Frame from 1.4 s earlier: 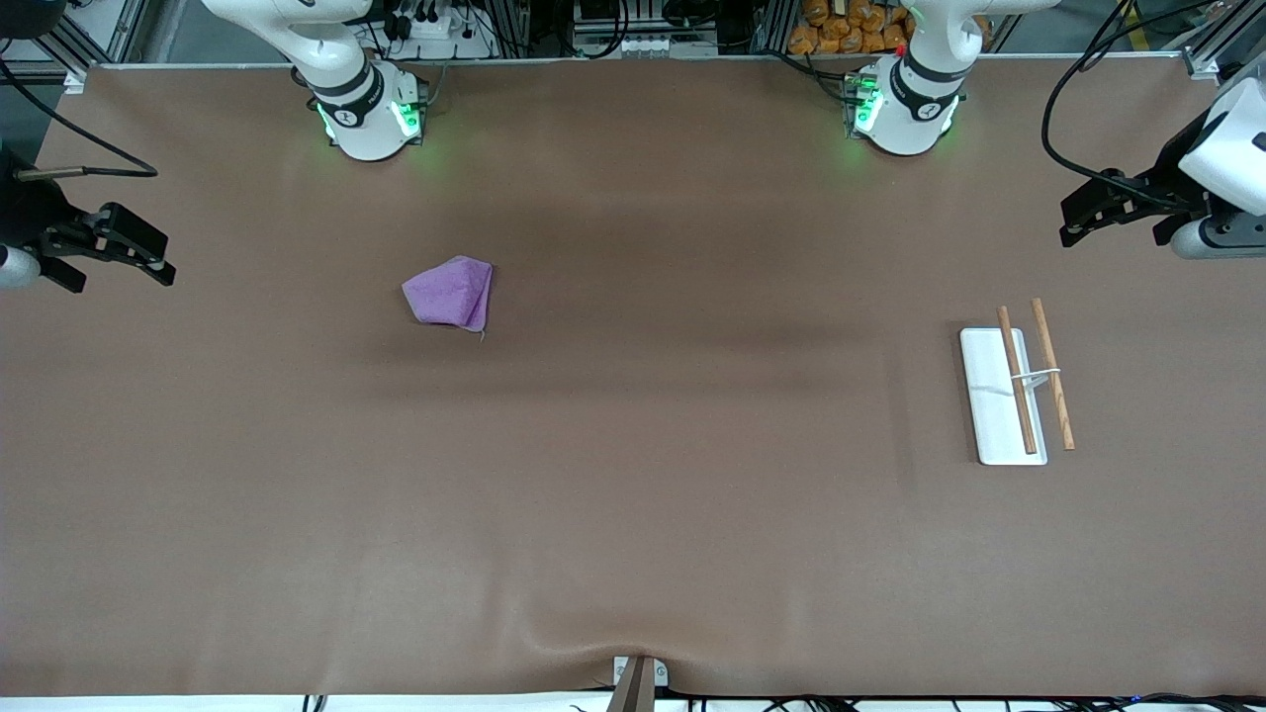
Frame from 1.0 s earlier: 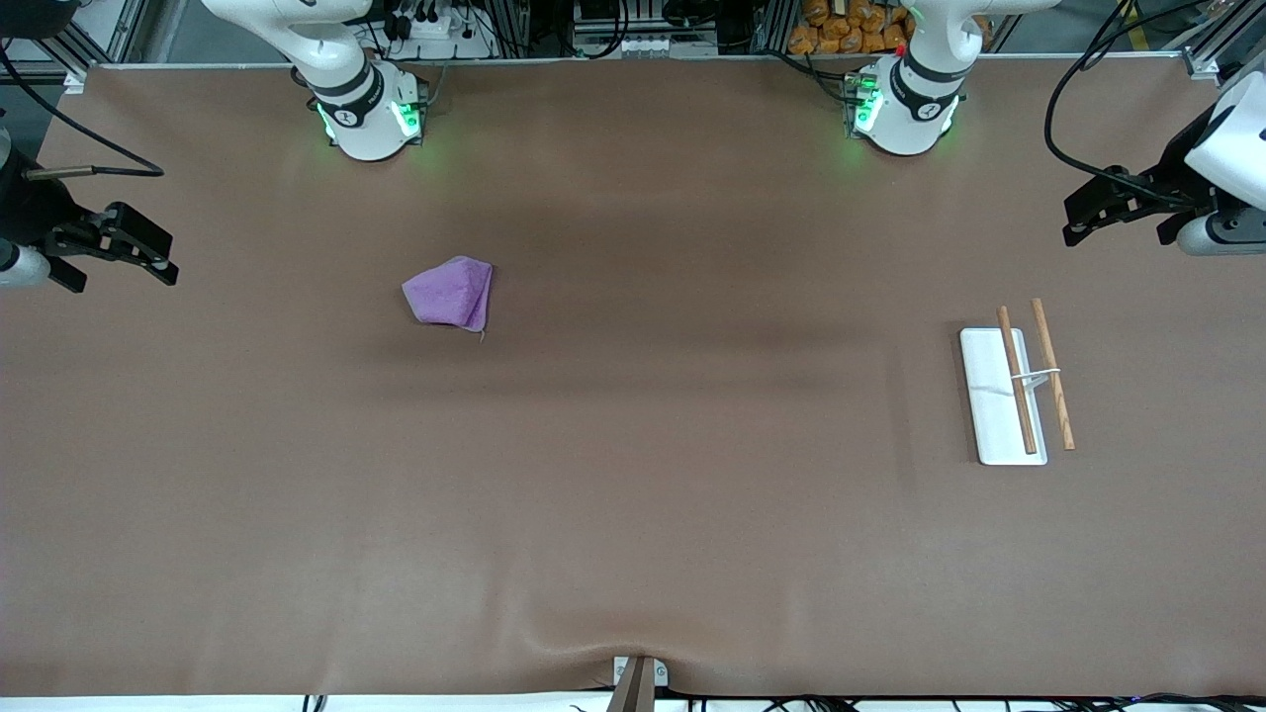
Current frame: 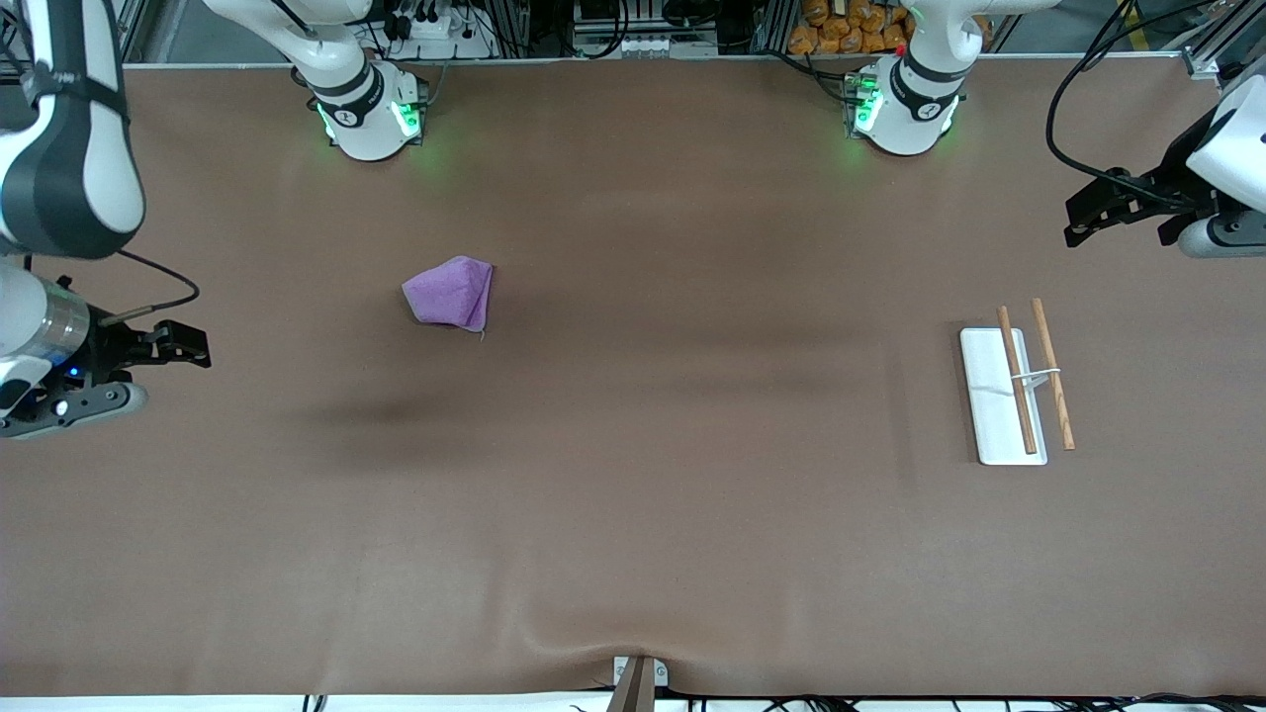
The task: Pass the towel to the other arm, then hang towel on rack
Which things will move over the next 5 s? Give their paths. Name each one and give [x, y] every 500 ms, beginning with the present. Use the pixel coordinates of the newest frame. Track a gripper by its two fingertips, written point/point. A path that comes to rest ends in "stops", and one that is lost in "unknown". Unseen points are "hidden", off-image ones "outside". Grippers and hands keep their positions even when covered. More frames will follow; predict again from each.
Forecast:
robot's left gripper: [1071, 241]/[1157, 239] [1065, 248]/[1148, 246] [1059, 257]/[1142, 256] [1051, 257]/[1134, 257] [1047, 258]/[1128, 258] [1044, 261]/[1125, 261] stops
robot's right gripper: [133, 379]/[204, 360] [181, 348]/[226, 343] [262, 315]/[290, 317] [311, 301]/[331, 310] [351, 304]/[365, 313] [386, 308]/[402, 315] [402, 306]/[418, 312] [419, 305]/[428, 308] [417, 306]/[423, 307] [406, 307]/[423, 311] [424, 302]/[433, 306]

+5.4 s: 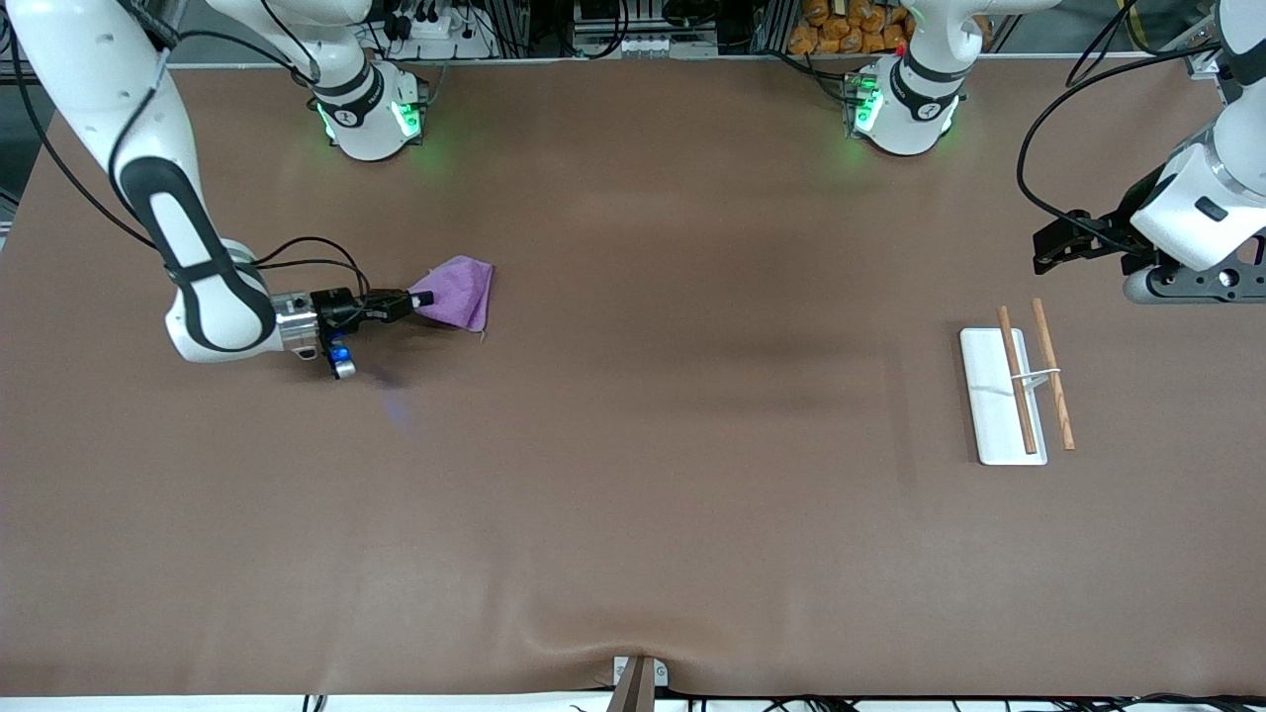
purple towel: [455, 295] [475, 306] [544, 321] [632, 349] [685, 403] [710, 422] [730, 423] [731, 424] [726, 427] [725, 428] [745, 417]
robot's left gripper: [1039, 267]/[1120, 267] [1038, 270]/[1118, 270] [1023, 272]/[1103, 270] [958, 290]/[1034, 281] [866, 346]/[925, 322] [791, 423]/[824, 377] [782, 464]/[797, 410] [770, 474]/[780, 421] [767, 470]/[773, 428] [757, 446]/[757, 444] [786, 421]/[787, 420]
robot's right gripper: [432, 295]/[432, 295] [459, 282]/[459, 283] [528, 286]/[528, 286] [621, 310]/[622, 311] [679, 377]/[679, 378] [728, 402]/[727, 404] stops

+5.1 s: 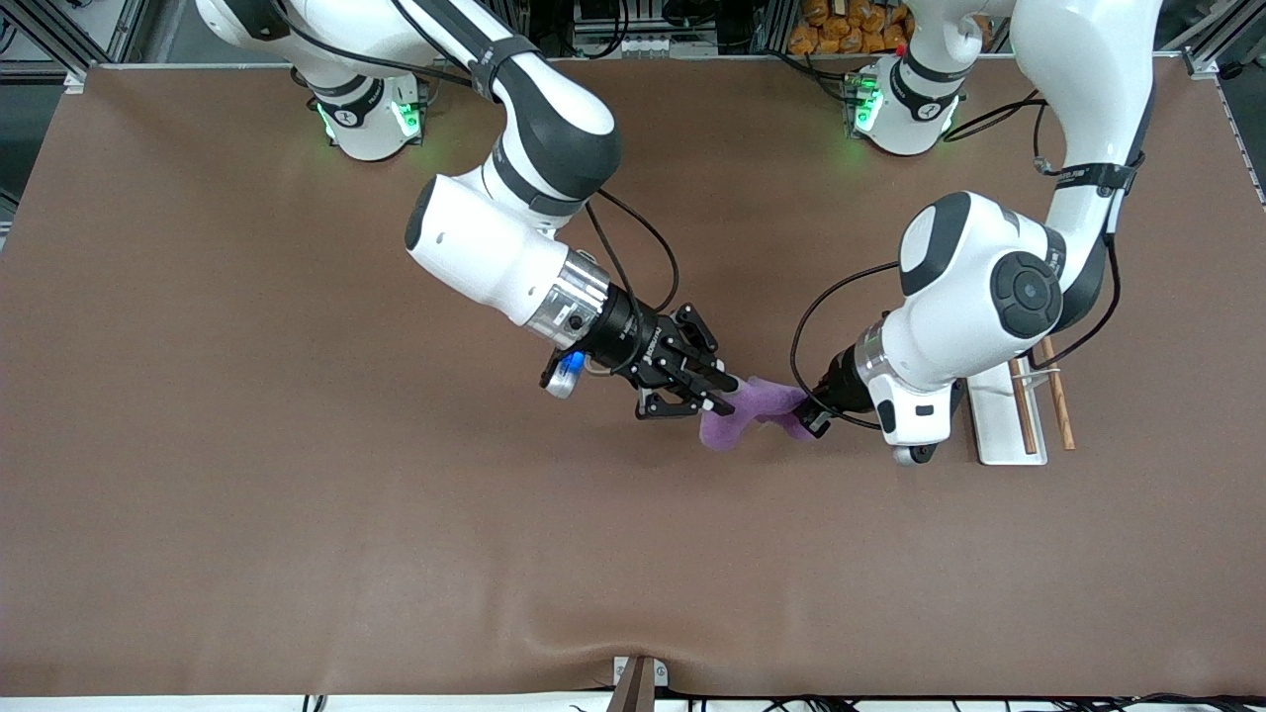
purple towel: [754, 411] [831, 386] [893, 368] [957, 364] [1008, 362] [1020, 368] [1032, 374] stops
robot's left gripper: [798, 412]/[799, 410] [851, 384]/[852, 383] [933, 359]/[934, 358] [1012, 355]/[1013, 355] [1067, 353]/[1069, 353] [1084, 373]/[1086, 373] [1096, 388]/[1098, 388] [1104, 389]/[1108, 389] [1085, 388]/[1124, 391] [1078, 386]/[1140, 392] [1088, 384]/[1150, 392]
robot's right gripper: [736, 393]/[731, 411] [707, 339]/[703, 407] [631, 354]/[624, 434] [599, 357]/[590, 441] [500, 325]/[520, 394] [357, 293]/[409, 328] [231, 316]/[306, 319] [120, 352]/[196, 331] [114, 356]/[189, 336] [66, 343]/[143, 318] [85, 310]/[162, 285]

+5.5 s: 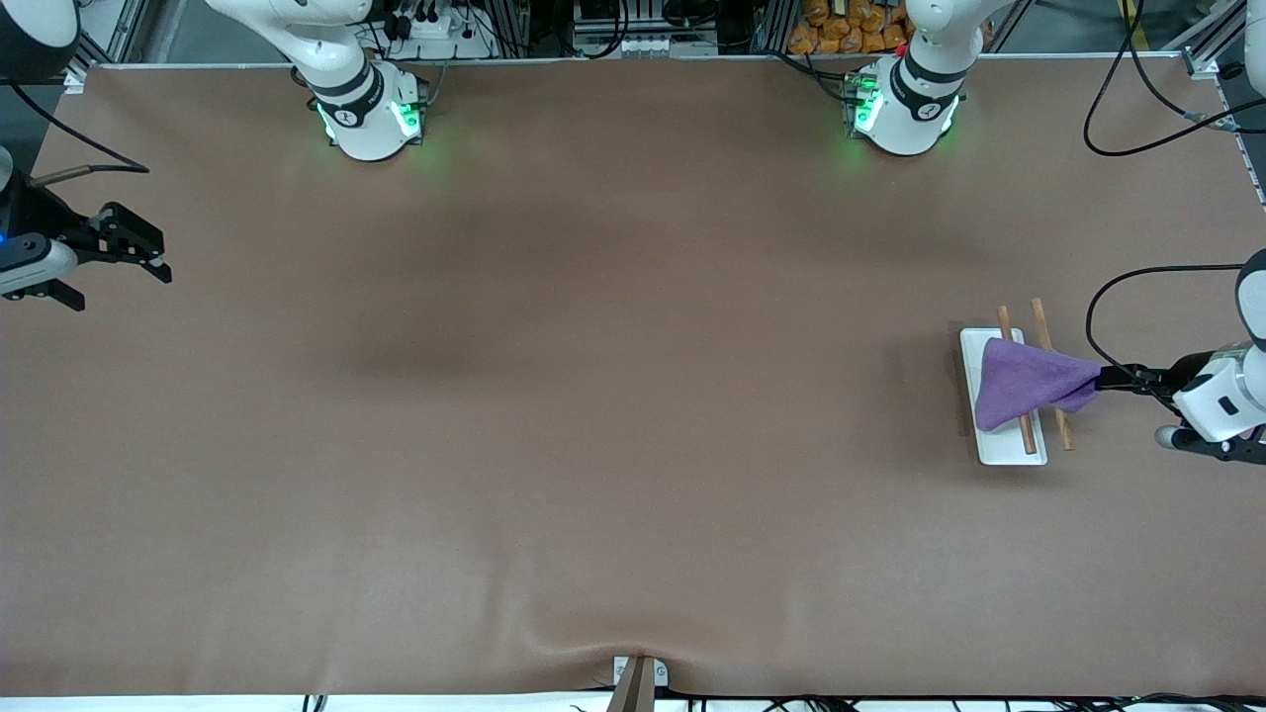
robot's left gripper: [1101, 385]/[1161, 396] [1105, 387]/[1165, 398] [1108, 389]/[1166, 403] [1111, 390]/[1169, 405] [1114, 393]/[1172, 408] [1134, 397]/[1197, 413] [1148, 388]/[1210, 404] [1148, 371]/[1216, 384] [1138, 342]/[1212, 346] [1117, 314]/[1195, 314] [1114, 301]/[1193, 300]
robot's right gripper: [86, 303]/[166, 277] [60, 304]/[148, 276] [68, 305]/[161, 277] [57, 312]/[152, 284] [49, 314]/[145, 287] stops

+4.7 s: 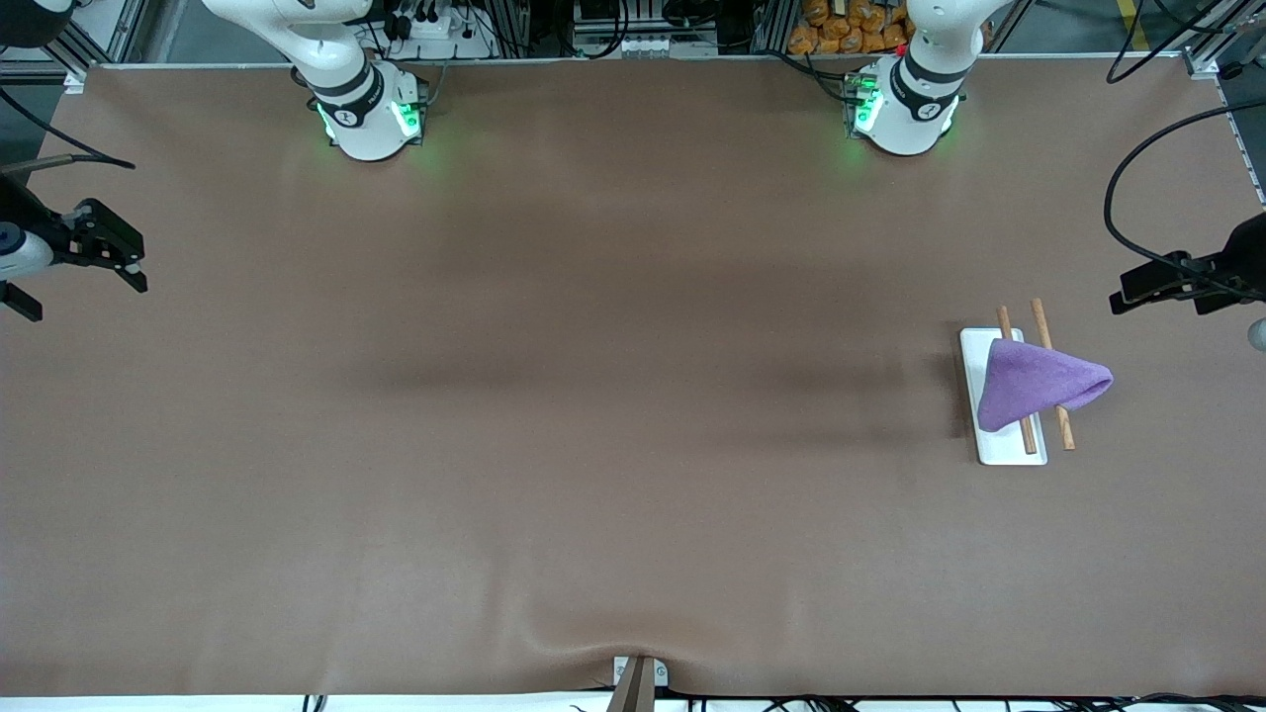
robot's left gripper: [1116, 306]/[1194, 305] [1106, 301]/[1184, 299] [1098, 302]/[1176, 298] [1095, 301]/[1172, 298] [1091, 298]/[1170, 296] [1084, 283]/[1168, 280] [1084, 272]/[1169, 268] [1084, 254]/[1168, 249] [1075, 233]/[1159, 228] stops

